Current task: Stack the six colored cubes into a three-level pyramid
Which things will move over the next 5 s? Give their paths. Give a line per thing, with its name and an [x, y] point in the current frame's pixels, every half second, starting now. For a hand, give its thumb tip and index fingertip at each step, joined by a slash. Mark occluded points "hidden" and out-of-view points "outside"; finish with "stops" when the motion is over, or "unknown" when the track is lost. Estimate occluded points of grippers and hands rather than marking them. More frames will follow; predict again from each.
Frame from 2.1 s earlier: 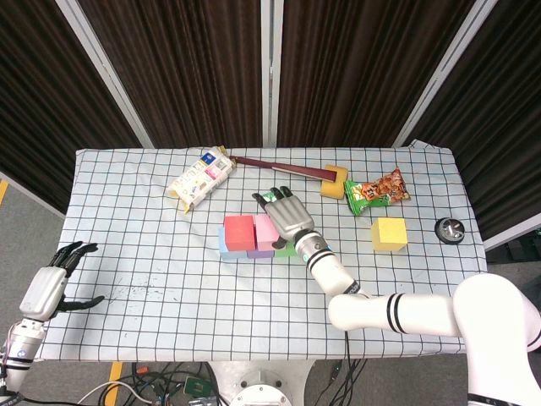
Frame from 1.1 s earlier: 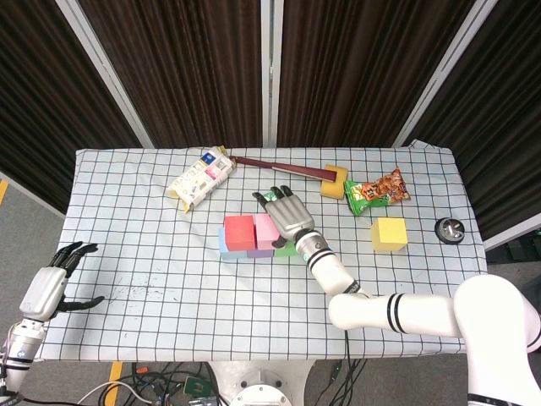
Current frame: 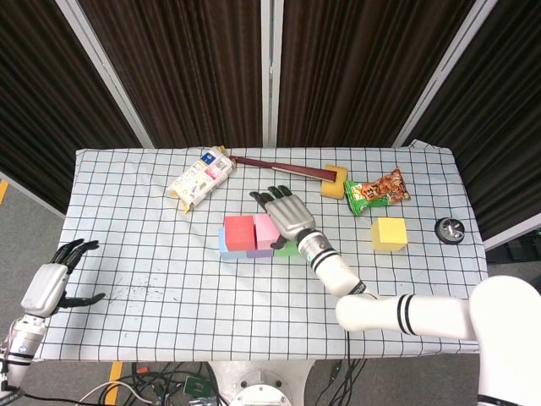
left hand: [105, 295]/[99, 245] [139, 269]/[133, 220] [185, 250]/[178, 199] [207, 245]/[201, 194] [216, 242]/[211, 191] [220, 241]/[216, 191] [220, 240]/[215, 190] [186, 240]/[180, 188] [121, 267]/[117, 212] [97, 293]/[89, 236] [102, 302]/[94, 244]
right hand: [271, 246]/[250, 194] [284, 229]/[266, 167] [305, 222]/[293, 156] [317, 220]/[307, 154] [325, 219]/[316, 153] [329, 219]/[321, 154] [328, 221]/[320, 155] [313, 223]/[302, 159] [275, 236]/[256, 176] [252, 248]/[230, 192] [251, 250]/[231, 195]

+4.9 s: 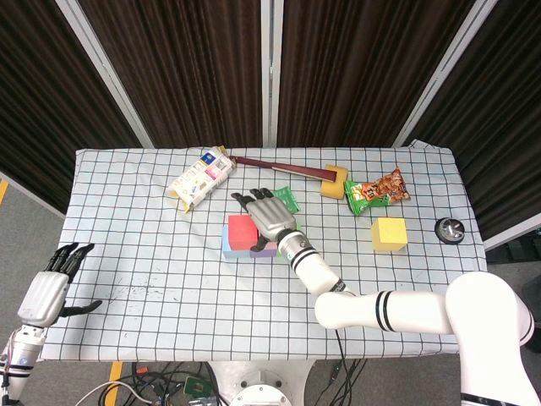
left hand: [101, 302]/[94, 244] [104, 301]/[96, 244] [106, 300]/[97, 244] [109, 300]/[100, 244] [111, 300]/[102, 245] [111, 300]/[103, 245] [112, 300]/[104, 245] [112, 300]/[103, 245] [110, 298]/[100, 242] [117, 299]/[110, 243] [122, 300]/[116, 244]
right hand: [251, 250]/[232, 195] [250, 250]/[231, 195] [249, 249]/[230, 195] [247, 244]/[230, 195] [247, 244]/[230, 194] [248, 244]/[231, 194] [249, 245]/[232, 194] [249, 248]/[231, 194] [283, 237]/[266, 179] [375, 240]/[368, 184] [397, 244]/[391, 192]

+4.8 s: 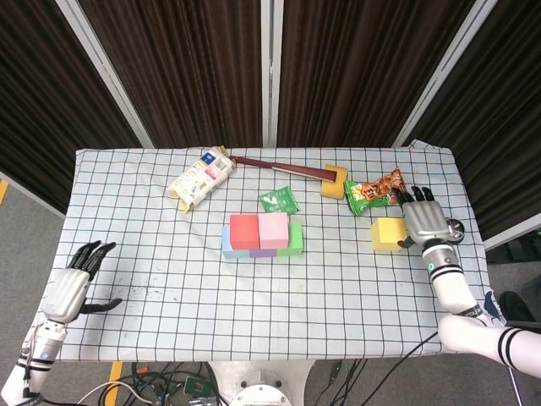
yellow cube: [389, 234] [388, 234] [379, 222] [337, 199] [281, 196] [259, 212] [252, 220] stops
left hand: [121, 299]/[115, 244] [123, 300]/[118, 245] [124, 300]/[119, 245] [123, 298]/[116, 242] [120, 296]/[112, 240] [119, 296]/[111, 240] [117, 295]/[108, 240] stops
right hand: [398, 244]/[394, 189] [395, 246]/[388, 195] [385, 236]/[378, 185] [345, 214]/[336, 157] [290, 211]/[272, 150] [267, 227]/[247, 167] [258, 235]/[239, 176] stops

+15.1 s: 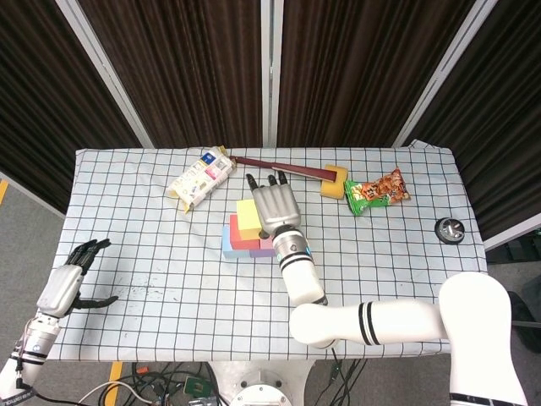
right hand: [260, 235]/[249, 174] [260, 235]/[249, 174] [259, 236]/[247, 175] [259, 236]/[247, 176] [259, 236]/[248, 176] [260, 236]/[249, 176] [259, 236]/[249, 176] [260, 237]/[250, 177] [261, 240]/[250, 180] [265, 241]/[254, 180] [295, 235]/[291, 173]

